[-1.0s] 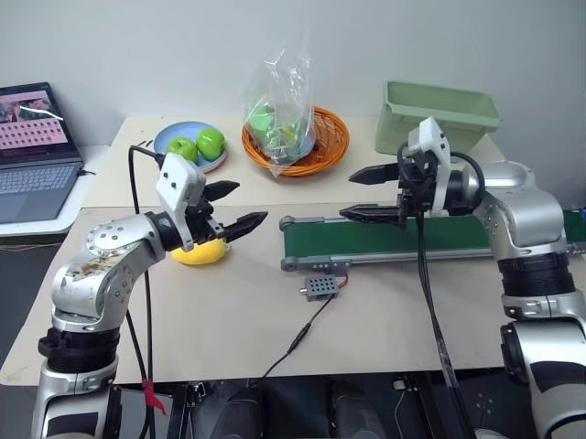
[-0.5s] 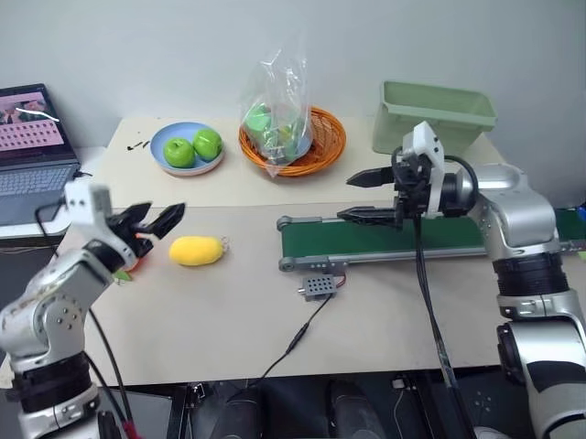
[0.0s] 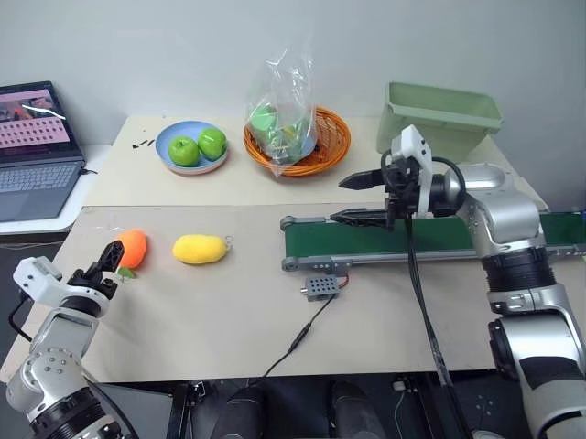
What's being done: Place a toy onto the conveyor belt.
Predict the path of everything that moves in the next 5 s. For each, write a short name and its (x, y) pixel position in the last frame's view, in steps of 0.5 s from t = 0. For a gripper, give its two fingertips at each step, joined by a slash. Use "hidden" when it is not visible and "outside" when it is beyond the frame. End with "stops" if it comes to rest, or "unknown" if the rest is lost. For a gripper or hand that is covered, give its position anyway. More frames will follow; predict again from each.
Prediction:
orange plush toy with face: (127, 252) (127, 252) (128, 237) (128, 223) (156, 221) (202, 215) (248, 209) (282, 217) (311, 224) (348, 232) (396, 226)
left gripper: (115, 245)/(120, 241) (92, 255)/(95, 252) (105, 242)/(109, 237) (118, 229)/(123, 223) (154, 226)/(160, 221) (198, 218)/(204, 214) (242, 209)/(247, 208) (268, 199)/(273, 209) (290, 183)/(293, 208) (295, 148)/(304, 190) (254, 169)/(282, 199)
right gripper: (338, 185)/(330, 217) (338, 182)/(329, 215) (342, 181)/(333, 214) (346, 179)/(336, 212) (349, 176)/(339, 210) (348, 180)/(339, 215) (347, 185)/(340, 219) (348, 185)/(339, 220) (349, 185)/(338, 220) (349, 183)/(337, 218) (372, 183)/(364, 220)

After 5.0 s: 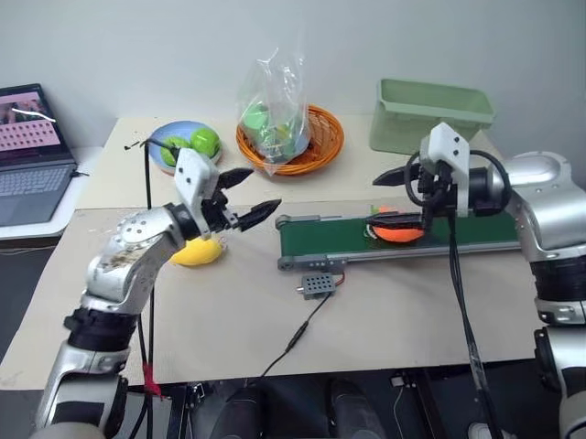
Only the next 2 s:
orange plush toy with face: (396, 226) (448, 224) (483, 220) hidden (567, 217)
left gripper: (254, 169)/(282, 199) (259, 184)/(285, 212) (255, 196)/(279, 219) (249, 192)/(273, 213) (244, 185)/(269, 206)
right gripper: (372, 183)/(364, 220) (357, 177)/(350, 215) (354, 178)/(347, 215) (351, 175)/(342, 212) (347, 175)/(339, 211)

